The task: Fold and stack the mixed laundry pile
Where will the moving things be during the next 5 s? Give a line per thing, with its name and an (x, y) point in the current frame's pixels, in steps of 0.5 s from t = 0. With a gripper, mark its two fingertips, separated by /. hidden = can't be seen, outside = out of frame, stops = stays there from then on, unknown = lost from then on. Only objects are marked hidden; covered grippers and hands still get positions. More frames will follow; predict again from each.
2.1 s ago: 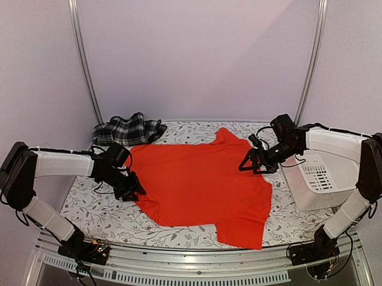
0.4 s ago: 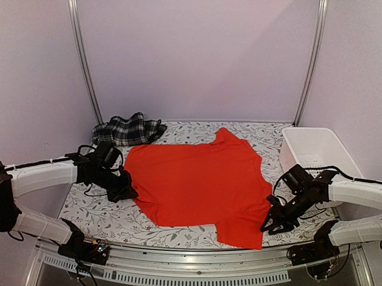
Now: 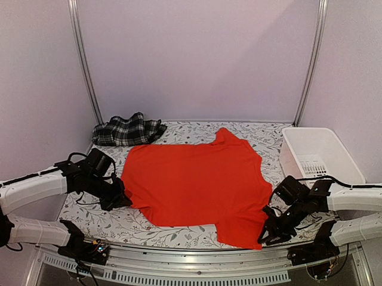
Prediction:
red t-shirt: (201, 185) (200, 185) (198, 185) (196, 184) (195, 182) (195, 177) (196, 172) (196, 169) stops
robot's left gripper: (132, 204)/(132, 204) (128, 207)/(128, 207) (123, 214)/(123, 214) (115, 225)/(115, 225) (116, 226)/(116, 226) (116, 209)/(116, 209) (118, 188)/(118, 188) (122, 179)/(122, 179) (125, 175)/(125, 175) (114, 188)/(122, 180) (117, 201)/(125, 193)
robot's right gripper: (258, 242)/(267, 244) (256, 238)/(264, 240) (259, 237)/(259, 237) (254, 218)/(254, 218) (259, 193)/(260, 193) (262, 171)/(262, 171) (252, 154)/(253, 154) (244, 151)/(244, 151) (241, 151)/(243, 151) (258, 160)/(267, 162) (262, 179)/(271, 181)

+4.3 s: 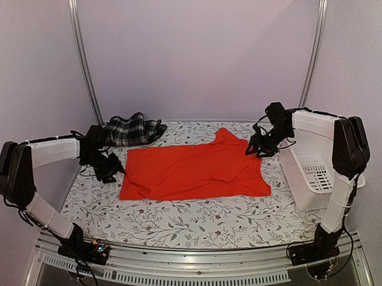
robot's left gripper: (116, 180)/(125, 173) (115, 201)/(124, 192) (119, 202)/(126, 195) (122, 196)/(126, 193) (119, 191)/(119, 191) (112, 199)/(114, 198) (112, 187)/(123, 180) (124, 176)/(134, 169) stops
robot's right gripper: (247, 153)/(257, 156) (263, 176)/(272, 178) (259, 185)/(268, 186) (260, 188)/(266, 189) (266, 188)/(266, 188) (268, 197)/(268, 197) (256, 180)/(266, 180) (227, 178)/(235, 177) (227, 193)/(233, 190) (225, 181)/(225, 180) (225, 169)/(226, 169)

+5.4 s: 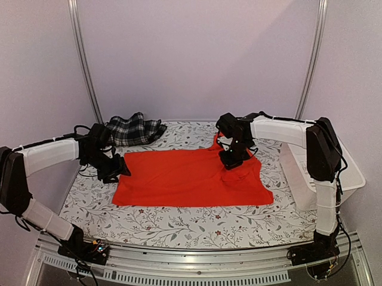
robot's left gripper: (119, 181)/(130, 174) (124, 177)/(132, 173) (124, 177)/(131, 175) (123, 178)/(130, 176) (125, 179)/(129, 178) (121, 180)/(121, 180) (119, 180)/(119, 180) (113, 181)/(121, 179) (153, 142)/(167, 140) (172, 143)/(186, 144) (168, 146)/(182, 147)
robot's right gripper: (229, 168)/(229, 168) (227, 169)/(227, 169) (227, 171)/(227, 170) (227, 171)/(227, 171) (227, 171)/(227, 171) (228, 173)/(228, 173) (228, 170)/(228, 170) (224, 164)/(232, 162) (248, 174)/(255, 177) (241, 172)/(248, 176) (239, 175)/(245, 180)

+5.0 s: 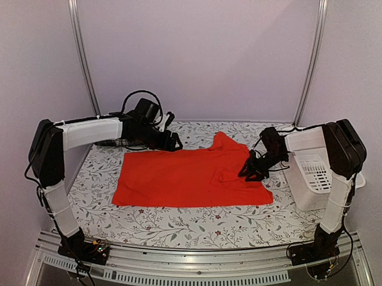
red t-shirt: (195, 175) (193, 175) (193, 175) (193, 175) (193, 175) (193, 175) (193, 175) (193, 175) (193, 176) (193, 185) (193, 191)
robot's left gripper: (168, 146)/(182, 147) (165, 147)/(180, 148) (153, 155)/(168, 155) (169, 152)/(182, 153) (164, 156)/(177, 157) (161, 160)/(175, 161) (158, 159)/(171, 159) (152, 162)/(166, 162) (137, 182)/(152, 178) (129, 202)/(142, 196) (127, 185)/(141, 177)
robot's right gripper: (239, 175)/(245, 180) (234, 167)/(237, 169) (226, 158)/(229, 161) (229, 153)/(236, 155) (215, 169)/(222, 168) (217, 168)/(217, 167) (208, 167)/(209, 167) (201, 169)/(208, 167) (230, 180)/(239, 180) (238, 202)/(247, 202) (237, 173)/(246, 175)

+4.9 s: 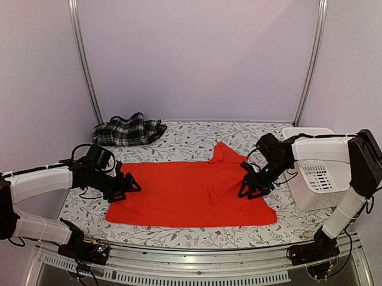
robot's left gripper: (126, 197)/(140, 189) (126, 173)/(140, 164) (125, 169)/(139, 160) (122, 169)/(136, 160) (120, 169)/(134, 160) (119, 158)/(134, 150) (120, 154)/(135, 148) (118, 154)/(133, 149) (119, 157)/(129, 154) (123, 164)/(129, 162) (119, 164)/(126, 162)
robot's right gripper: (239, 195)/(248, 197) (220, 148)/(228, 151) (217, 156)/(225, 159) (211, 152)/(214, 154) (202, 141)/(205, 146) (237, 138)/(242, 140) (236, 155)/(243, 154) (235, 155)/(235, 154) (238, 150)/(238, 150) stops

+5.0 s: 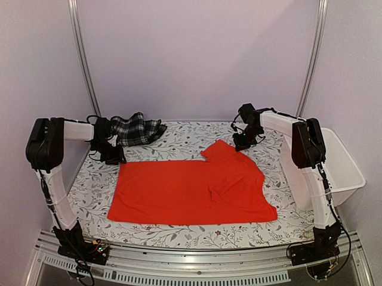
robot's left gripper: (119, 164)/(126, 162) (125, 162)/(129, 162) (127, 160)/(127, 160) (126, 151)/(126, 151) (123, 156)/(123, 156) (120, 160)/(120, 160) (117, 172)/(117, 172) (118, 183)/(118, 183) (117, 164)/(117, 164) (117, 174)/(117, 174) (117, 174)/(117, 174)
robot's right gripper: (237, 150)/(238, 150) (238, 150)/(238, 150) (239, 143)/(239, 143) (239, 142)/(240, 142) (243, 143)/(243, 143) (248, 146)/(248, 146) (254, 163)/(254, 163) (255, 173)/(255, 173) (253, 160)/(254, 160) (255, 178)/(256, 178) (254, 175)/(254, 175)

